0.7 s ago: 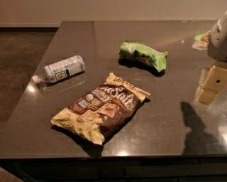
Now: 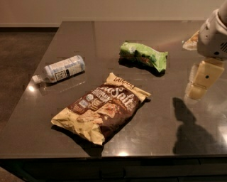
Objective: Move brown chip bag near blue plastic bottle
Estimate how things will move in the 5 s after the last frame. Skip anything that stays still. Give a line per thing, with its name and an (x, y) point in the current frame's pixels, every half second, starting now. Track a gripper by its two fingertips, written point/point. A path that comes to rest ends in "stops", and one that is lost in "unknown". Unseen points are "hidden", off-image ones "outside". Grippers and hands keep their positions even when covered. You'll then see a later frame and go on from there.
brown chip bag: (101, 109) (101, 109) (101, 109) (101, 109) (101, 109) (101, 108) (99, 107) (98, 102) (92, 95) (86, 87) (81, 82)
robot gripper: (190, 101)/(183, 47) (166, 94)/(164, 48) (148, 97)/(148, 54) (136, 106)/(137, 63) (130, 110)/(131, 74) (124, 111)/(125, 90) (119, 108)/(120, 103) (113, 94)/(114, 90) (105, 82)/(106, 79) (96, 73)/(97, 71) (91, 69)/(92, 66)

